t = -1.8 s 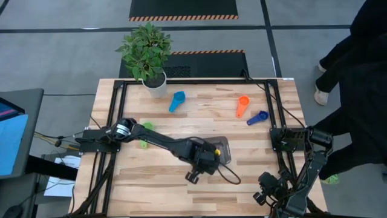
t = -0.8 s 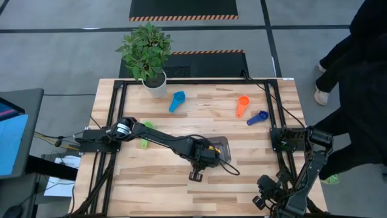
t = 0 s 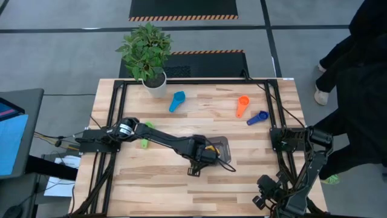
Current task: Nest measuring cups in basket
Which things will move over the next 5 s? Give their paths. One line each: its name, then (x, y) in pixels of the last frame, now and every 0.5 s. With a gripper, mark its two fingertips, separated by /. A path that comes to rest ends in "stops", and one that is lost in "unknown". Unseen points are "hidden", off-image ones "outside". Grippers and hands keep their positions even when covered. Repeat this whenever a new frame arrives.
green measuring cup: (146, 134) (146, 134) (146, 134) (146, 134) (146, 134) (147, 134) (151, 134) (178, 140) (206, 148) hidden hidden
robot's left gripper: (200, 157)/(200, 157) (198, 154)/(198, 154) (169, 132)/(169, 132) (141, 129)/(141, 129) (142, 122)/(145, 127) (143, 124)/(147, 128) (150, 129)/(150, 129) (186, 130)/(186, 130) (217, 146)/(217, 146) (215, 150)/(215, 150) (217, 148)/(216, 148)
robot's right gripper: (260, 184)/(262, 182) (260, 184)/(262, 183) (260, 185)/(262, 183) (258, 179)/(260, 177) (253, 174)/(255, 173) (253, 172)/(255, 171) (253, 172)/(255, 170) (253, 172)/(255, 170) (252, 175)/(254, 173) (252, 178)/(254, 177) (252, 179)/(254, 177)

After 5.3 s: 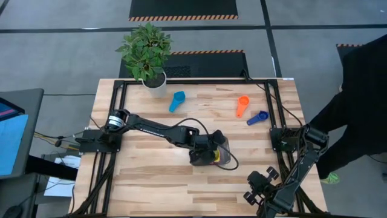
robot's left gripper: (216, 149)/(215, 150) (216, 150)/(215, 150) (217, 148)/(214, 150) (214, 157)/(211, 159) (207, 163)/(207, 164) (202, 161)/(202, 162) (199, 149)/(199, 149) (187, 128)/(187, 128) (179, 111)/(179, 111) (186, 105)/(186, 107) (181, 98)/(183, 105)

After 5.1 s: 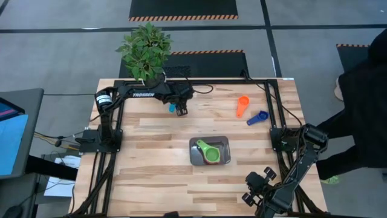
light blue measuring cup: (177, 101) (177, 101) (177, 101) (176, 102) (173, 107) (176, 118) (197, 144) (204, 150) (208, 151) stops
robot's left gripper: (181, 97)/(183, 104) (178, 97)/(181, 103) (181, 98)/(183, 105) (180, 99)/(182, 105) (179, 108)/(179, 108) (183, 119)/(183, 119) (204, 152)/(204, 152) (209, 158)/(209, 158) (210, 158)/(208, 160) (211, 153)/(208, 155) (202, 141)/(199, 143)

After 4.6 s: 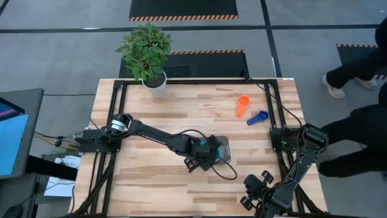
yellow measuring cup: hidden hidden (206, 149) (189, 140) (187, 139) (188, 140) (189, 145) (190, 148) (191, 151) stops
green measuring cup: (209, 152) (210, 151) (206, 148) (189, 139) (187, 139) (188, 140) (189, 145) (190, 148) (191, 150) stops
light blue measuring cup: (210, 150) (210, 150) (206, 147) (189, 138) (187, 137) (187, 139) (188, 144) (190, 147) (191, 149) stops
maroon measuring cup: hidden hidden (206, 152) (189, 142) (187, 142) (188, 143) (189, 147) (190, 150) (191, 153) stops
gray rectangular basket: (210, 151) (210, 151) (205, 148) (184, 139) (183, 139) (183, 140) (185, 145) (186, 148) (187, 150) stops
robot's left gripper: (211, 153)/(207, 156) (200, 143)/(197, 146) (162, 126)/(161, 130) (146, 119)/(147, 123) (157, 111)/(158, 112) (165, 104)/(165, 104) (183, 109)/(183, 109) (192, 110)/(192, 110) (201, 114)/(201, 114) (205, 116)/(205, 116) (201, 118)/(201, 118)
robot's right gripper: (246, 186)/(248, 184) (244, 183)/(246, 181) (239, 146)/(241, 144) (236, 100)/(236, 100) (238, 98)/(239, 97) (236, 103)/(237, 102) (235, 105)/(236, 104) (235, 111)/(235, 111) stops

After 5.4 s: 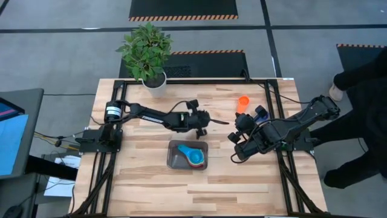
robot's left gripper: (205, 114)/(205, 114) (179, 113)/(179, 113) (176, 123)/(176, 123) (177, 104)/(177, 104) (143, 108)/(143, 108) (141, 118)/(141, 118) (148, 122)/(148, 122) stops
robot's right gripper: (235, 113)/(235, 113) (235, 118)/(235, 118) (235, 119)/(236, 118) (235, 119)/(235, 118) (235, 118)/(235, 118) (234, 119)/(235, 118) (235, 108)/(236, 107) (237, 90)/(238, 89) (241, 93)/(242, 92) (247, 99)/(251, 95) (253, 105)/(258, 102)

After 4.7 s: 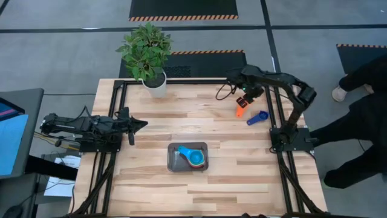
orange measuring cup: (242, 105) (242, 105) (242, 105) (242, 106) (236, 109) (224, 112) hidden (227, 156) (226, 156) (221, 152) (208, 140)
robot's right gripper: (254, 101)/(259, 96) (244, 100)/(250, 98) (243, 103)/(249, 102) (240, 103)/(246, 102) (236, 106)/(236, 106) (219, 106)/(219, 106) (211, 129)/(211, 129) (222, 153)/(222, 153) (217, 165)/(217, 165) (217, 160)/(216, 160) (202, 151)/(202, 151)

